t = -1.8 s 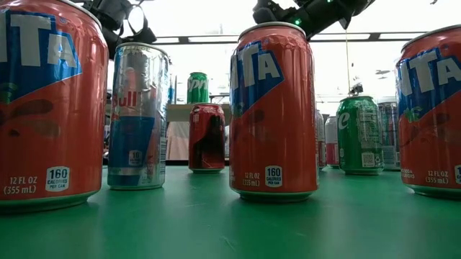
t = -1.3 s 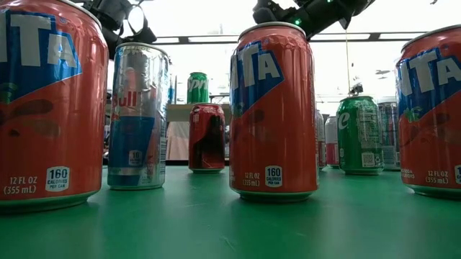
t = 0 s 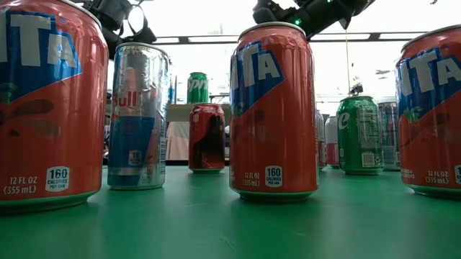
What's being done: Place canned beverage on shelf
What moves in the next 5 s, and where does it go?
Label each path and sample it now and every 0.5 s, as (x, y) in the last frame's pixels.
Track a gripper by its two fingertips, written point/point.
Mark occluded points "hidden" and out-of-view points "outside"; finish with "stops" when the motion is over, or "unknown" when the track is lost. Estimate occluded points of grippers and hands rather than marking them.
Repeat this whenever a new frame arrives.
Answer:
robot's left gripper: (166, 81)/(166, 81) (164, 81)/(164, 81) (162, 84)/(162, 84) (168, 88)/(168, 88) (176, 93)/(176, 93) (174, 87)/(174, 87) (160, 88)/(160, 88) (168, 92)/(168, 92) (171, 95)/(171, 95) (165, 85)/(165, 85) (161, 62)/(161, 62)

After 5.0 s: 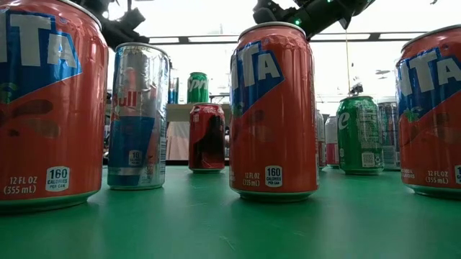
robot's left gripper: (161, 62)/(161, 62) (158, 64)/(158, 64) (159, 71)/(159, 71) (161, 71)/(161, 71) (161, 73)/(161, 73) (161, 74)/(161, 74) (164, 81)/(164, 81) (169, 89)/(169, 89) (170, 95)/(170, 95) (172, 90)/(172, 90) (172, 89)/(172, 89)

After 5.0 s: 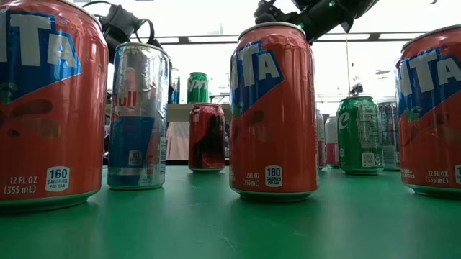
robot's left gripper: (172, 89)/(172, 89) (173, 88)/(173, 88) (174, 86)/(174, 86) (175, 82)/(175, 82) (176, 79)/(176, 79) (173, 77)/(173, 77) (163, 79)/(163, 79) (165, 84)/(165, 84) (165, 87)/(165, 87) (171, 70)/(171, 70) (163, 43)/(163, 43)
robot's right gripper: (239, 74)/(239, 74) (239, 74)/(239, 74) (239, 74)/(239, 74) (239, 74)/(239, 74) (239, 74)/(239, 74) (239, 74)/(239, 74) (239, 74)/(239, 74) (239, 74)/(239, 74) (239, 74)/(239, 74) (239, 74)/(239, 74) (234, 65)/(234, 65)

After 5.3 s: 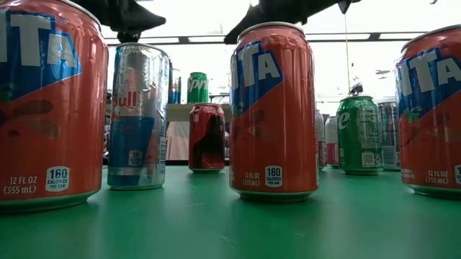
robot's left gripper: (164, 20)/(164, 20) (164, 11)/(164, 11) (168, 7)/(168, 7) (174, 17)/(174, 17) (174, 15)/(174, 15) (175, 10)/(175, 10) stops
robot's right gripper: (225, 39)/(225, 39) (222, 7)/(222, 7) (295, 57)/(295, 57) (386, 45)/(386, 45) (459, 16)/(459, 16) outside outside outside (454, 46)/outside (445, 59)/outside (433, 65)/outside

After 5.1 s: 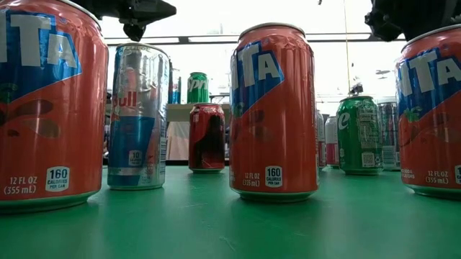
slim pinkish-red can: hidden hidden (398, 81) (349, 39) (291, 17) hidden hidden hidden hidden hidden hidden
robot's left gripper: (175, 10)/(175, 10) (175, 10)/(175, 10) (175, 10)/(175, 10) (175, 11)/(175, 11) (175, 12)/(175, 12) (174, 18)/(174, 18) (173, 25)/(173, 25) stops
robot's right gripper: (433, 70)/outside (437, 102)/(459, 103) (420, 72)/(443, 79) (340, 2)/(358, 22) (276, 10)/(289, 22) (245, 48)/(256, 53) (247, 63)/(258, 67) (249, 66)/(260, 69) (250, 71)/(261, 74) stops

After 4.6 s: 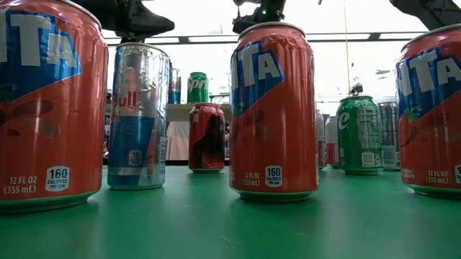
slim pinkish-red can: hidden hidden hidden hidden hidden (245, 82) (243, 82) (236, 62) (233, 57) (233, 57) (238, 65)
robot's left gripper: (173, 25)/(173, 25) (174, 22)/(174, 22) (174, 22)/(174, 22) (174, 22)/(174, 22) (174, 22)/(174, 22) (194, 25)/(194, 25) (204, 50)/(208, 48) (215, 53)/(227, 57) (216, 57)/(229, 63) stops
robot's right gripper: (248, 71)/(259, 74) (247, 71)/(258, 74) (246, 71)/(258, 74) (244, 70)/(256, 73) (243, 70)/(255, 73) (242, 70)/(254, 73) (240, 69)/(252, 72) (234, 48)/(247, 56) (226, 35)/(239, 46) (226, 34)/(238, 45) (221, 32)/(235, 44)

